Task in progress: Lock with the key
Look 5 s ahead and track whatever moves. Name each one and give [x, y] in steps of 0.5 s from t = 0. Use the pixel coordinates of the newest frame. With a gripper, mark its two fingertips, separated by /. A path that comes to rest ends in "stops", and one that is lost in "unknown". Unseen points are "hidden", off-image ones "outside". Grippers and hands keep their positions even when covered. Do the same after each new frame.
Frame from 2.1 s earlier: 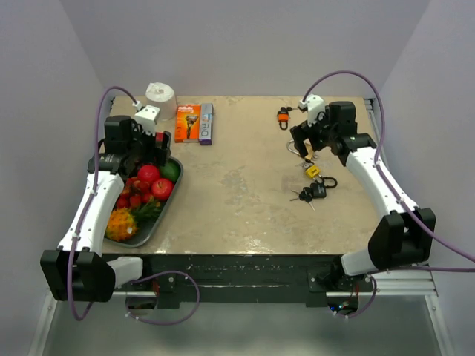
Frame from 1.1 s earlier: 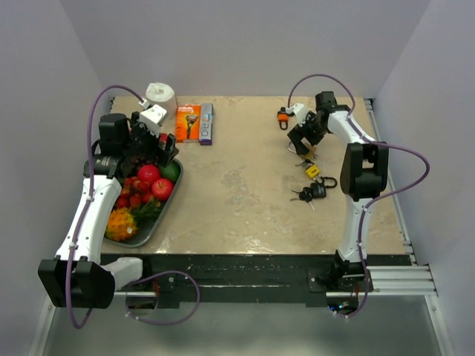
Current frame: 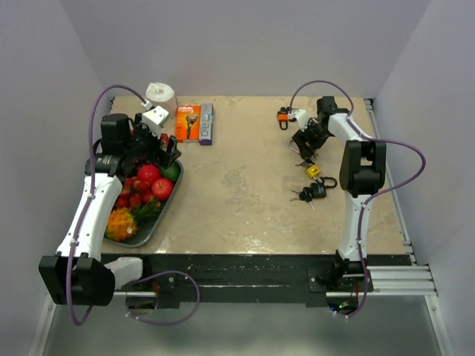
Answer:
brass padlock: [302, 149] [297, 147] [280, 165] [266, 183] [261, 189] [257, 195] [253, 202] [252, 197] [251, 191] [248, 192] [246, 188]
small silver key with ring: [315, 156] hidden hidden hidden hidden hidden [269, 205] hidden hidden hidden hidden
robot's left gripper: [159, 138]/[180, 153] [164, 141]/[185, 154] [181, 152]/[194, 173] [204, 179]/[209, 205] [237, 190]/[238, 215] [248, 187]/[249, 199] [247, 193]/[247, 194] [237, 185]/[237, 187] [239, 186]/[239, 188] [239, 185]/[239, 187] [237, 179]/[238, 194]
robot's right gripper: [304, 156]/[313, 146] [301, 156]/[309, 145] [279, 162]/[286, 151] [268, 187]/[275, 180] [263, 190]/[269, 186] [259, 194]/[263, 191] [258, 197]/[262, 193] [266, 184]/[272, 169] [258, 204]/[257, 179] [254, 202]/[253, 188] [251, 194]/[252, 189]

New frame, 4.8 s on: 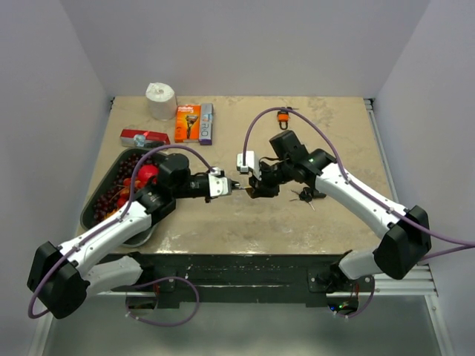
brass padlock: [247, 190] [245, 186] [245, 184] [245, 188] [243, 192] [241, 192] [236, 192] [234, 192] [236, 190] [236, 186] [238, 184]
robot's left gripper: [238, 184]/[239, 185] [235, 203]/[230, 219] [219, 173]/[221, 197] [230, 199]/[227, 213] [219, 181]/[220, 203] [234, 189]/[235, 200] [233, 191]/[233, 193] [226, 192]/[226, 194] [229, 187]/[229, 189] [230, 184]/[230, 186] [232, 183]/[232, 185]
robot's right gripper: [252, 194]/[252, 190] [251, 192]/[251, 187] [252, 189]/[252, 184] [250, 190]/[251, 186] [248, 193]/[248, 188] [243, 196]/[243, 192] [243, 207]/[242, 181] [245, 205]/[246, 174] [243, 206]/[242, 178] [238, 199]/[237, 183] [238, 196]/[237, 186]

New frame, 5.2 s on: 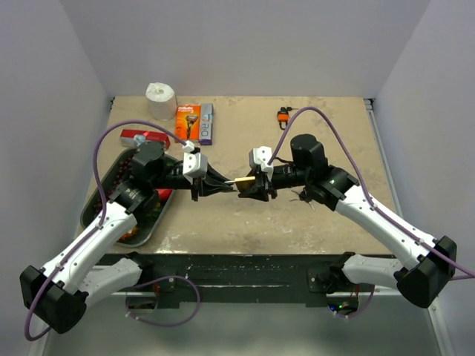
brass padlock: [238, 184] [238, 186] [237, 189] [237, 189] [238, 187] [239, 188] [240, 190] [240, 193] [239, 195] [235, 192] [232, 191]
robot's left gripper: [233, 184]/[233, 186] [235, 184]/[235, 186] [229, 179]/[228, 193] [225, 184]/[225, 195] [226, 190]/[226, 191] [229, 191]/[229, 193] [230, 194]/[230, 196] [234, 198]/[234, 199] [237, 202]/[237, 203] [228, 197]/[228, 198] [222, 196]/[222, 198]
robot's right gripper: [238, 195]/[237, 186] [239, 195]/[238, 190] [240, 198]/[240, 193] [240, 198]/[239, 193] [239, 197]/[239, 192] [240, 198]/[240, 193] [242, 199]/[242, 193] [241, 203]/[241, 197] [241, 208]/[241, 203] [239, 207]/[238, 185] [252, 195]/[252, 180]

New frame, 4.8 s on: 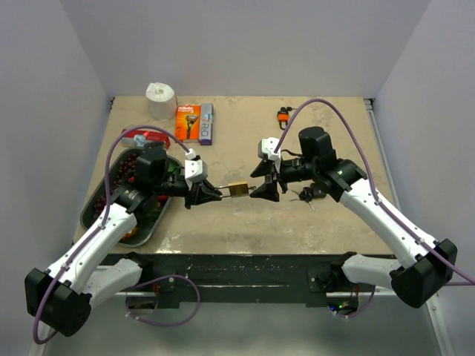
brass padlock: [232, 190] [232, 192] [230, 191] [212, 186] [207, 179] [207, 179] [207, 182] [209, 185] [215, 185] [221, 186] [225, 184]
small silver key with ring: [252, 188] [253, 191] [252, 191] [259, 163] [259, 149] [257, 148] stops
robot's left gripper: [222, 195]/[222, 196] [222, 197]/[222, 198] [220, 195]/[220, 196] [199, 192]/[200, 193] [198, 185]/[198, 187] [198, 185]/[199, 187] [198, 188]/[199, 189] [198, 192]/[199, 193] [209, 199]/[209, 199] [213, 201]/[213, 202] [206, 190]/[214, 200]
robot's right gripper: [250, 195]/[250, 176] [253, 194]/[252, 185] [252, 189]/[252, 189] [266, 163]/[266, 162] [261, 149]/[261, 148] [257, 149]/[257, 149] [249, 149]/[258, 148] [247, 144]/[261, 130] [227, 203]/[226, 174] [224, 200]/[222, 178] [227, 198]/[228, 177]

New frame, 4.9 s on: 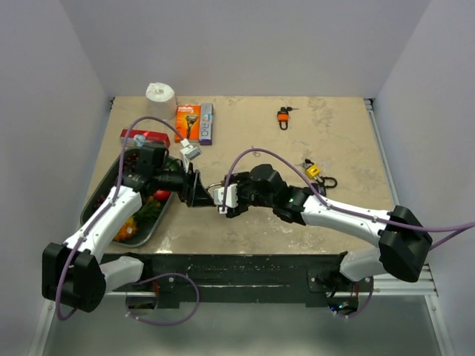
brass padlock: [222, 188] [252, 158] hidden hidden hidden [238, 150] stops
robot's left gripper: [209, 195]/[215, 202] [173, 138]/[193, 148] [166, 136]/[189, 143] [165, 138]/[187, 143] [163, 140]/[185, 144] [165, 141]/[186, 145] [165, 129]/[186, 135] [160, 116]/[182, 124] [160, 117]/[182, 123] [155, 118]/[177, 124] [149, 118]/[172, 122]
robot's right gripper: [226, 199]/[225, 178] [254, 154]/[268, 144] [252, 148]/[268, 143] [234, 148]/[250, 146] [233, 153]/[249, 152] [228, 150]/[249, 151] [225, 135]/[248, 133] [268, 96]/[292, 95] [276, 121]/[297, 120] [276, 111]/[295, 111] [278, 116]/[296, 116]

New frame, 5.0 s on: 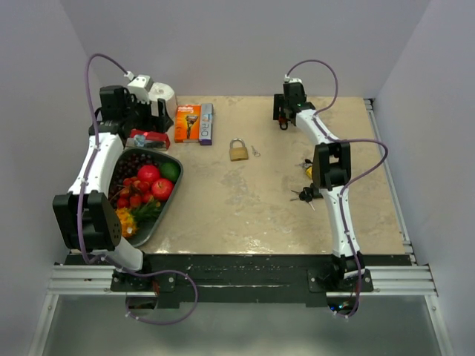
orange padlock with black keys: [283, 118] [285, 119] [287, 124] [288, 140] [286, 152] [286, 153] [282, 149] [268, 114] [256, 122] [255, 123] [253, 128]
robot's left gripper: [149, 118]/[172, 122] [145, 114]/[167, 119] [143, 114]/[165, 118] [145, 114]/[166, 118] [147, 116]/[168, 120] [142, 114]/[164, 118] [144, 108]/[166, 116] [227, 132]/[239, 142] [248, 133]/[260, 138] [256, 135]/[258, 135] [248, 137]/[249, 137]
robot's right gripper: [278, 116]/[296, 116] [281, 119]/[293, 119] [284, 126]/[289, 126] [287, 146]/[287, 146] [277, 145]/[292, 144] [281, 150]/[294, 150] [278, 148]/[287, 149] [263, 104]/[273, 106] [251, 117]/[260, 119] [252, 119]/[260, 121] [255, 116]/[272, 119]

